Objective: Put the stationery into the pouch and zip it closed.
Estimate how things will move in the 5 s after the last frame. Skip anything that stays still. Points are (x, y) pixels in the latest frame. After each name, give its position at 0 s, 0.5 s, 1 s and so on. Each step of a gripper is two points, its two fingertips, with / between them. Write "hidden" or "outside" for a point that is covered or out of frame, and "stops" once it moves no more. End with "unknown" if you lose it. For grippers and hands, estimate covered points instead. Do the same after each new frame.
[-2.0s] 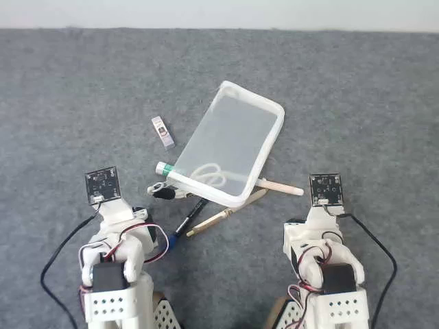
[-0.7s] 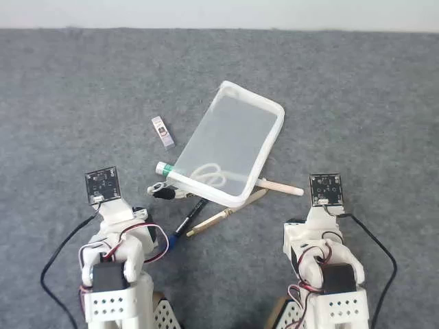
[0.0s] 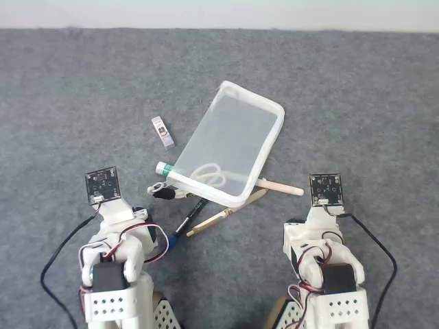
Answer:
left gripper: (130, 218)/(134, 217) (130, 218)/(134, 217) (130, 218)/(134, 217) (130, 212)/(134, 212) (129, 207)/(134, 206) (129, 202)/(133, 201) (108, 202)/(112, 201) (94, 203)/(98, 202) (89, 202)/(94, 201) (88, 200)/(92, 198) (88, 199)/(92, 198)
right gripper: (302, 222)/(307, 222) (302, 222)/(307, 222) (302, 222)/(307, 222) (302, 222)/(307, 222) (302, 222)/(307, 222) (302, 222)/(307, 222) (285, 188)/(289, 187) (247, 181)/(251, 179) (206, 194)/(215, 182) (167, 190)/(185, 177) (153, 198)/(178, 186)

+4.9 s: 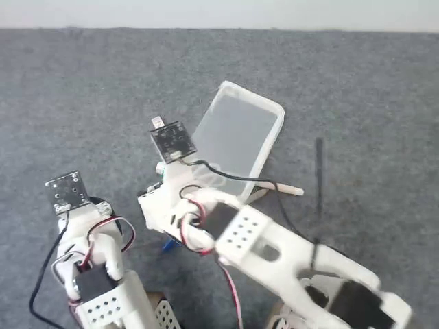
white mesh zipper pouch: (227, 144) (227, 144) (227, 144) (229, 140) (230, 137) (229, 135) (229, 133) (241, 136) (257, 140) (276, 141) (286, 137)
right gripper: (152, 197)/(177, 185) (158, 204)/(181, 190) (165, 199)/(182, 189) (170, 197)/(179, 191) (172, 194)/(177, 190) (173, 193)/(177, 189) (173, 191)/(177, 187) (201, 195)/(205, 192) (237, 201)/(241, 198) (276, 207)/(280, 204) (295, 209)/(300, 206)

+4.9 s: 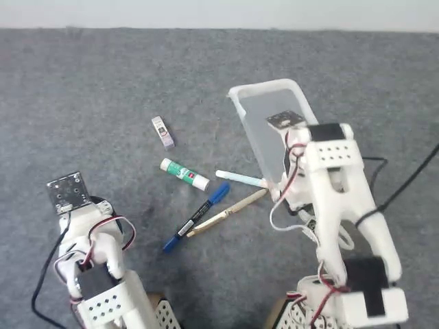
white mesh zipper pouch: (286, 137) (286, 137) (286, 137) (286, 137) (285, 135) (281, 129) (268, 128) (263, 134) (262, 141) (264, 141) (265, 140)
left gripper: (88, 198)/(92, 197) (88, 198)/(92, 197) (88, 198)/(92, 197) (88, 198)/(92, 197) (88, 198)/(92, 197) (88, 198)/(92, 197) (88, 198)/(92, 197) (88, 198)/(92, 197) (90, 195)/(95, 193) (100, 173)/(124, 171) (118, 153)/(158, 150)
right gripper: (296, 208)/(300, 205) (295, 213)/(299, 210) (293, 215)/(297, 213) (291, 214)/(295, 211) (286, 208)/(290, 206) (274, 198)/(278, 195) (252, 188)/(256, 185) (238, 181)/(242, 177) (239, 188)/(244, 185) (246, 187)/(250, 184) (251, 183)/(256, 181)

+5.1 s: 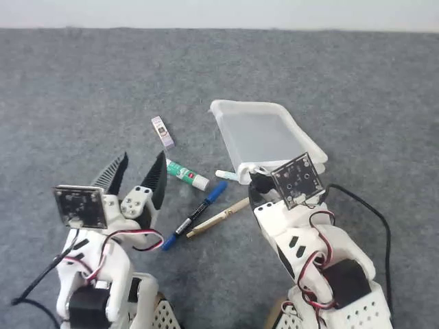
white mesh zipper pouch: (265, 140) (265, 139) (268, 139) (264, 150) (261, 154) (260, 155) (255, 152) (247, 149) (228, 147) (211, 141) (209, 139)
left gripper: (126, 152)/(163, 151) (150, 162)/(194, 169) (185, 169)/(227, 186) (188, 172)/(229, 186) (190, 173)/(231, 188) (196, 172)/(235, 190) (200, 172)/(224, 183) (200, 171)/(204, 175) (171, 162)/(175, 164) (154, 157)/(158, 158) (153, 157)/(157, 158)
right gripper: (251, 183)/(256, 180) (250, 182)/(255, 180) (252, 181)/(257, 179) (246, 192)/(251, 189) (243, 196)/(247, 192) (238, 199)/(243, 195) (234, 201)/(239, 197) (239, 197)/(244, 194) (242, 194)/(247, 191) (258, 180)/(263, 177) (271, 171)/(276, 168)

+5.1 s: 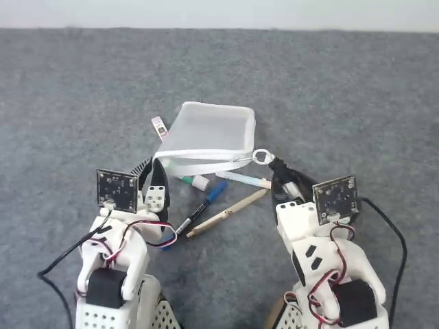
white mesh zipper pouch: (209, 139) (215, 140) (221, 142) (222, 143) (219, 141) (207, 143) (182, 148) (149, 146) (122, 145) stops
small lilac eraser: (163, 133) (163, 133) (163, 133) (163, 133) (163, 133) (163, 133) (161, 135) (155, 139) (150, 142) stops
left gripper: (152, 157)/(156, 158) (155, 156)/(171, 158) (162, 157)/(184, 161) (166, 160)/(189, 165) (165, 158)/(187, 163) (158, 157)/(167, 159) (133, 155)/(138, 157) (102, 157)/(107, 157) (78, 158)/(82, 158) stops
right gripper: (274, 169)/(279, 167) (272, 174)/(276, 170) (269, 176)/(274, 173) (269, 177)/(274, 174) (268, 178)/(273, 174) (270, 178)/(284, 171) (269, 181)/(296, 168) (256, 189)/(282, 176) (245, 195)/(269, 181) (241, 192)/(261, 178) (237, 189)/(252, 176)

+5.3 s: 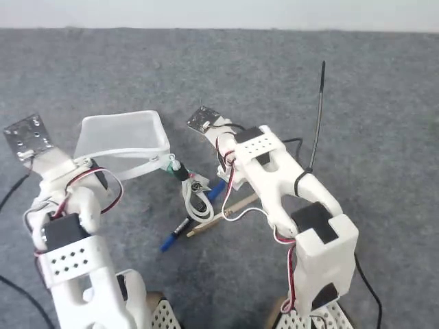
white mesh zipper pouch: (122, 145) (122, 145) (122, 145) (126, 141) (143, 122) (163, 108) (180, 108) (179, 106) (176, 106) (174, 106) (171, 106)
pastel blue and pink pen: (259, 183) (259, 191) hidden (264, 160) (274, 147) (277, 134) (252, 125) (220, 118) (204, 115) (188, 112) (176, 110)
beige pen: (227, 213) (223, 221) stops
left gripper: (78, 158)/(82, 158) (78, 158)/(82, 158) (78, 158)/(82, 158) (80, 152)/(85, 152) (94, 127)/(99, 127) (112, 106)/(117, 106) (132, 100)/(137, 100) (134, 95)/(139, 95) (131, 95)/(136, 95) (128, 95)/(133, 95) (126, 95)/(130, 95)
right gripper: (235, 188)/(247, 174) (239, 180)/(244, 174) (244, 163)/(253, 158) (251, 147)/(263, 143) (266, 131)/(281, 129) (275, 117)/(291, 116) (249, 112)/(268, 109) (218, 112)/(241, 105) (207, 111)/(228, 102) (195, 110)/(214, 98) (185, 110)/(203, 95)

